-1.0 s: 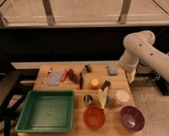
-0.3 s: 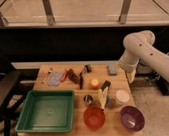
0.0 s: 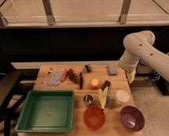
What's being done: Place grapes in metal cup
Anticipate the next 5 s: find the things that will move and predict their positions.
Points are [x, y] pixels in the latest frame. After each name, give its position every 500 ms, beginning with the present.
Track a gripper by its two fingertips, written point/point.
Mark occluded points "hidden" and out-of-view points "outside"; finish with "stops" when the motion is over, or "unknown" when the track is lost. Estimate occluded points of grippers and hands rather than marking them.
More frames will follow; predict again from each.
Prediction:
robot's right gripper: [129, 83]/[112, 72] [129, 83]/[112, 72] [128, 81]/[110, 72] [111, 77]/[94, 72] [99, 76]/[81, 73] [99, 75]/[81, 73] [88, 68]/[71, 68] [84, 65]/[68, 66] [80, 67]/[64, 68] [79, 67]/[64, 69] [74, 71]/[60, 75]

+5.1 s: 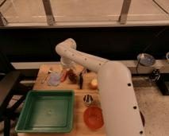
bunch of dark red grapes: [73, 76] [72, 77] [70, 77] [70, 73] [70, 68] [74, 73] [78, 77] [79, 80] [81, 82] [87, 91] [90, 96]
robot's right gripper: [75, 72]/[60, 76] [77, 76]/[63, 80] [74, 81]/[63, 83] [69, 80]/[66, 81] [71, 73]/[70, 73] [78, 74]/[77, 74] [80, 83]/[79, 83] [80, 83]/[79, 83] [81, 86]/[79, 86] [85, 96]/[84, 95] [94, 100]/[85, 98]

